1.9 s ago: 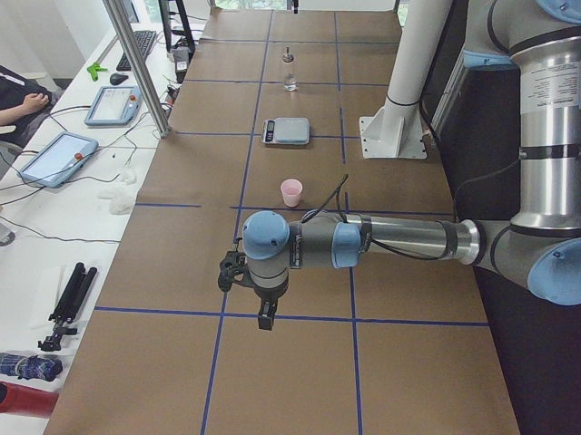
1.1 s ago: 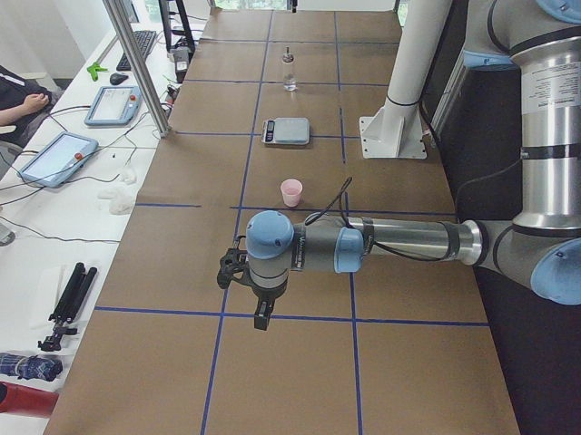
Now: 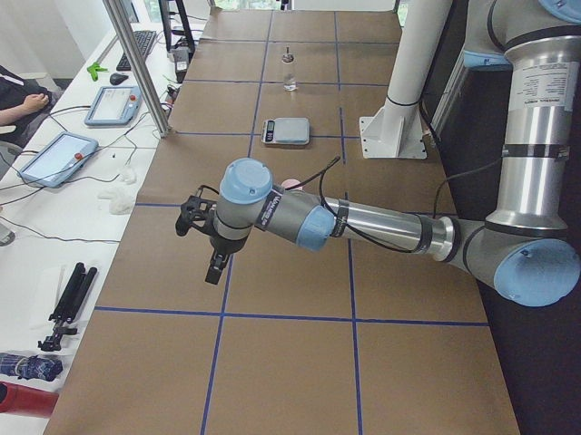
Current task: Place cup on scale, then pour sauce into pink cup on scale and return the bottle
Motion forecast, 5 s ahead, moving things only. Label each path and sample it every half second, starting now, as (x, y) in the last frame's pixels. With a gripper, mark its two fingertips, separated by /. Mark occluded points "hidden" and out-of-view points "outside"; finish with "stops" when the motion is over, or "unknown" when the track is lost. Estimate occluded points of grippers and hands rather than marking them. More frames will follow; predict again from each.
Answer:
pink cup: (291, 192) hidden hidden hidden (291, 192) (291, 192) (291, 192) (291, 185) (289, 161) (287, 131) (286, 115)
robot's left gripper: (191, 252)/(208, 223) (208, 212)/(225, 187) (238, 199)/(248, 176) (264, 189)/(267, 171) (285, 191)/(285, 178) (289, 200)/(289, 188) (294, 201)/(294, 191) (296, 195)/(296, 194) (290, 164)/(290, 163) (286, 125)/(286, 124) (285, 117)/(285, 116)

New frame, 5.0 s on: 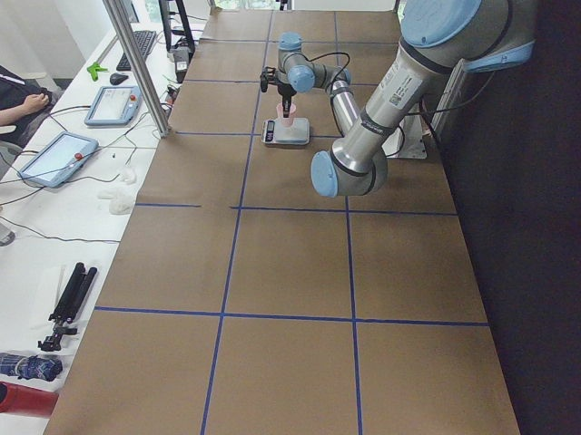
robot's left gripper: (286, 117)/(286, 116) (290, 119)/(290, 119) (290, 122)/(291, 119) (288, 125)/(290, 114) (264, 151)/(275, 136) (212, 240)/(231, 219) (228, 327)/(242, 294) (241, 330)/(253, 296) (241, 326)/(252, 292) (242, 325)/(254, 291) (245, 326)/(256, 292)
robot's right gripper: (280, 10)/(276, 2) (280, 10)/(276, 2) (280, 10)/(276, 2) (278, 9)/(274, 0) (277, 8)/(274, 2) (280, 15)/(278, 10) (287, 27)/(286, 23) (299, 44)/(299, 38) (305, 57)/(303, 48) (298, 66)/(297, 57) (293, 67)/(293, 57)

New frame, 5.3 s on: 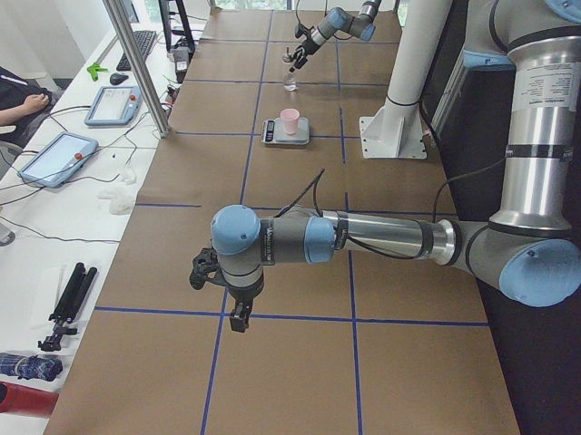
clear glass sauce bottle: (289, 72) (289, 72) (289, 72) (287, 69) (284, 65) (280, 61) (280, 65) (280, 71) (280, 77) (277, 83) (274, 83)
robot's left gripper: (245, 325)/(256, 291) (245, 324)/(256, 290) (245, 324)/(256, 290) (245, 324)/(256, 290) (245, 325)/(256, 291) (255, 330)/(262, 295) stops
robot's right gripper: (290, 70)/(291, 60) (288, 74)/(288, 64) (286, 78)/(286, 67) (285, 79)/(286, 69) (282, 73)/(282, 65) (278, 70)/(276, 60) (274, 70)/(270, 59) (275, 79)/(272, 65) (278, 87)/(274, 73) (274, 92)/(271, 80) (269, 88)/(266, 77)

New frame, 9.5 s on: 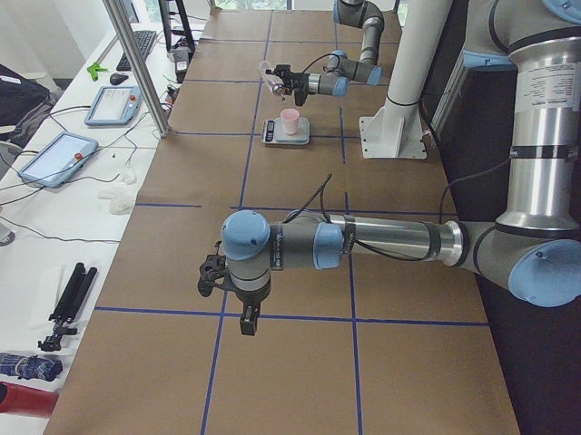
clear glass sauce bottle: (271, 80) (273, 81) (274, 79) (275, 76) (279, 73) (284, 70) (287, 69) stops
robot's right gripper: (268, 86)/(265, 75) (270, 90)/(266, 77) (272, 90)/(268, 76) (271, 88)/(267, 74) (274, 83)/(273, 72) (280, 78)/(281, 70) (283, 77)/(284, 70) (284, 76)/(285, 69) stops

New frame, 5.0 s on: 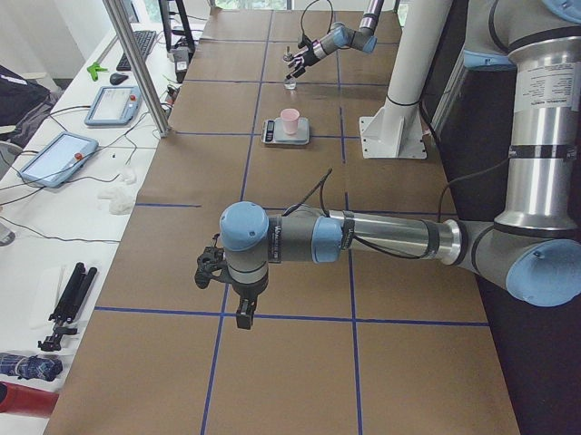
robot's right gripper: (286, 78)/(288, 67) (288, 77)/(289, 66) (297, 75)/(297, 64) (305, 71)/(303, 61) (300, 53)/(296, 41) (293, 24)/(288, 13) (293, 21)/(291, 12) (285, 12)/(287, 6) (281, 3)/outside (288, 2)/outside (288, 1)/outside

